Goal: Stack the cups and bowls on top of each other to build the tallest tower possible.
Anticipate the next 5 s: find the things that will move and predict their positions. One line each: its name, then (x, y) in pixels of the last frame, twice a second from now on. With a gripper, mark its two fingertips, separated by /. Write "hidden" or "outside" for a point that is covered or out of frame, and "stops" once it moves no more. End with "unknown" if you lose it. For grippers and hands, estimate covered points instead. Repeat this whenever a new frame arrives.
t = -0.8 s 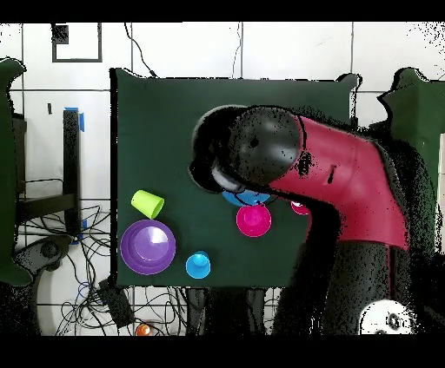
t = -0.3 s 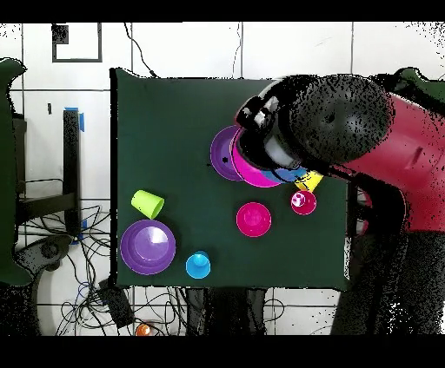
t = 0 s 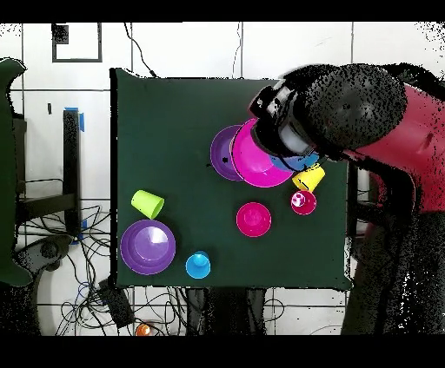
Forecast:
blue bowl: (294, 145) (297, 144) (295, 144) (293, 141) (293, 134) (287, 131) (275, 131) (268, 128) hidden (225, 97) (230, 102)
large pink bowl: (265, 152) (265, 152) (265, 152) (265, 152) (265, 152) (265, 152) (265, 152) (267, 152) (273, 151) (287, 152) (290, 151)
gripper: (280, 121)/(280, 121) (283, 122)/(283, 122) (278, 127)/(278, 127) (276, 124)/(276, 124) (276, 119)/(276, 119) (271, 114)/(271, 114) (259, 116)/(259, 116) (251, 112)/(251, 112) (238, 100)/(252, 108) (237, 96)/(250, 105) (237, 96)/(250, 104)

